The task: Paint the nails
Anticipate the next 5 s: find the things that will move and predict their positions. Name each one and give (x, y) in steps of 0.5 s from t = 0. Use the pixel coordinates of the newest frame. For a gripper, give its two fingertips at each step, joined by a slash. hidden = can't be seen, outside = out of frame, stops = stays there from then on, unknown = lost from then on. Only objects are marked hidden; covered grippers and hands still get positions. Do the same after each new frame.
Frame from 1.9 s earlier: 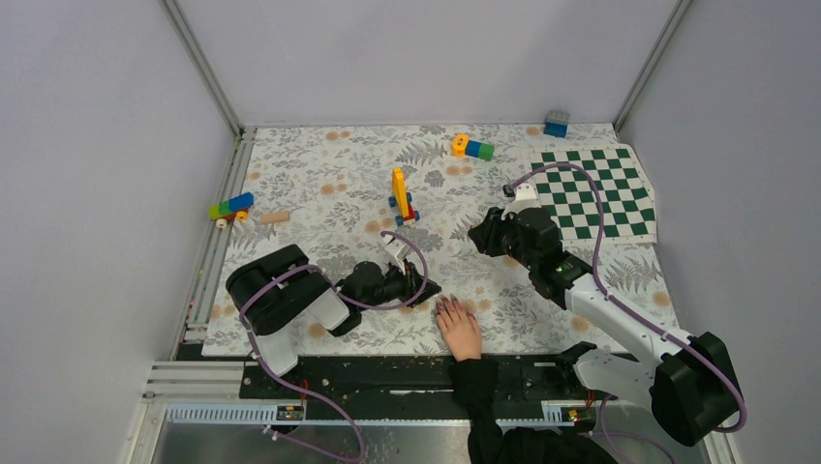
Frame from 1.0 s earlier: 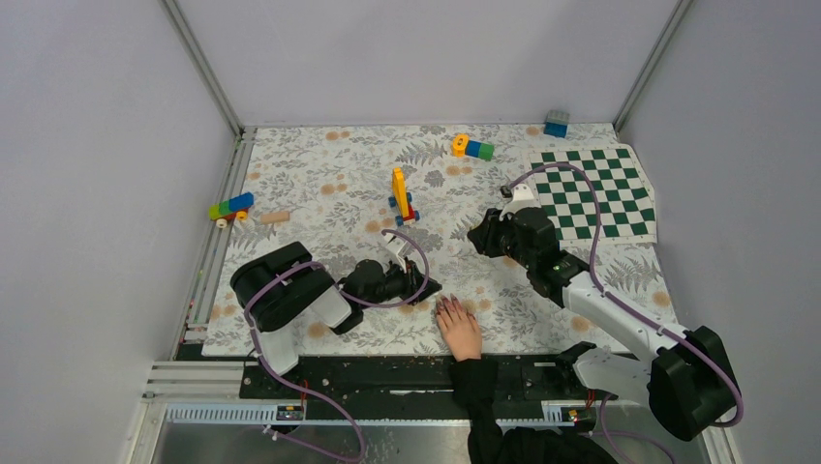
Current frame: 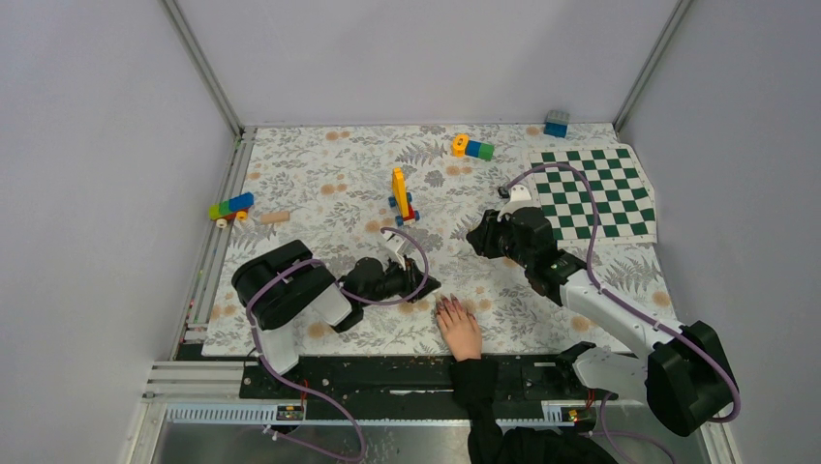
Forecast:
yellow nail polish bottle: (472, 232) (473, 231) (472, 229) (460, 237) (443, 250) (426, 251) (410, 254) stops
white nail polish brush cap: (440, 286) (441, 279) (434, 259) (413, 227) (397, 217) (393, 225) (393, 224) (393, 225) (399, 227) stops
robot's left gripper: (437, 279)/(440, 281) (438, 272)/(441, 274) (434, 253)/(437, 255) (402, 205)/(405, 207) (394, 215)/(397, 216) (394, 216)/(396, 217) (395, 213)/(397, 215) (396, 214)/(398, 216) (399, 218)/(401, 220) stops
robot's right gripper: (468, 235)/(476, 234) (469, 233)/(477, 232) (468, 230)/(476, 227) (454, 239)/(458, 232) (430, 262)/(434, 254) (418, 257)/(423, 249) (401, 260)/(405, 251) stops

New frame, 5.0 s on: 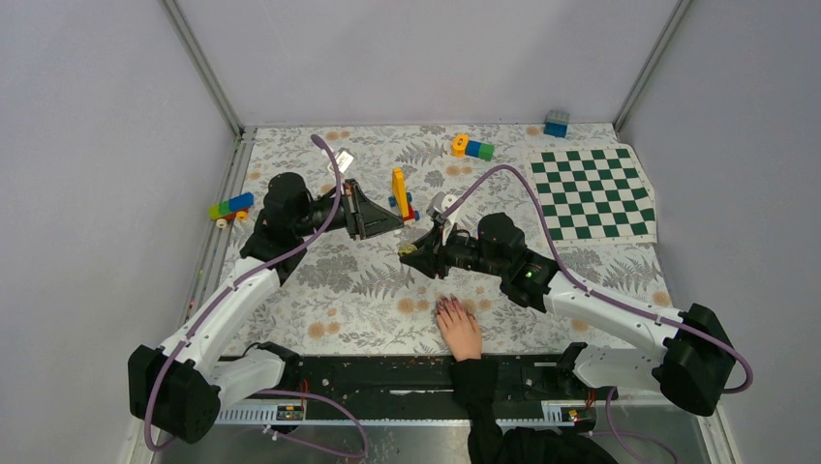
yellow nail polish bottle: (408, 250) (408, 250) (408, 250) (408, 249) (408, 248) (408, 246) (406, 243) (406, 246) (409, 258) (413, 270) (412, 267)
white nail polish brush cap: (400, 228) (403, 229) (404, 229) (405, 230) (405, 230) (406, 231) (407, 232) (406, 235) (406, 244) (407, 257) (406, 254)
robot's left gripper: (402, 220)/(403, 221) (403, 221)/(405, 223) (404, 222)/(406, 223) (405, 222)/(407, 223) (406, 222)/(407, 224) (406, 223)/(408, 225) (407, 224)/(408, 227) (409, 224)/(410, 228) (416, 245)/(415, 251) (418, 258)/(417, 264) (420, 258)/(417, 270)
robot's right gripper: (400, 258)/(404, 250) (400, 258)/(405, 250) (400, 258)/(405, 249) (401, 257)/(405, 248) (400, 255)/(405, 247) (400, 255)/(404, 247) (397, 249)/(402, 241) (398, 249)/(401, 242) (402, 271)/(400, 264) (408, 282)/(404, 275) (407, 278)/(402, 270)

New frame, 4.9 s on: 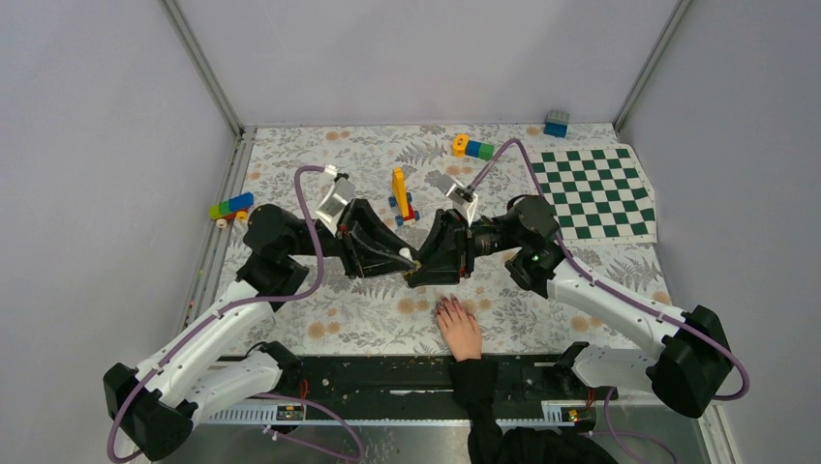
yellow nail polish bottle: (413, 268) (408, 256) (407, 244) (410, 235) (413, 232) (410, 237) (410, 237) (411, 237) (412, 238) (414, 245) (418, 261)
white nail polish brush cap: (407, 255) (400, 245) (398, 232) (401, 223) (404, 222) (404, 227) (408, 227) (409, 229) (410, 229) (410, 235) (409, 249)
robot's left gripper: (419, 256)/(417, 266) (424, 248)/(412, 288) (409, 230)/(404, 266) (405, 228)/(402, 260) (386, 208)/(397, 226) (394, 211)/(406, 220) (403, 216)/(412, 221) (411, 223)/(414, 225) (412, 225)/(415, 227) (418, 234)/(421, 237) (424, 254)/(423, 260)
robot's right gripper: (407, 280)/(403, 272) (402, 268)/(400, 260) (400, 255)/(399, 247) (401, 246)/(402, 236) (403, 239)/(407, 230) (401, 244)/(406, 235) (402, 244)/(406, 235) (401, 244)/(406, 235) (402, 245)/(406, 236) (405, 254)/(408, 246) (411, 277)/(408, 268)

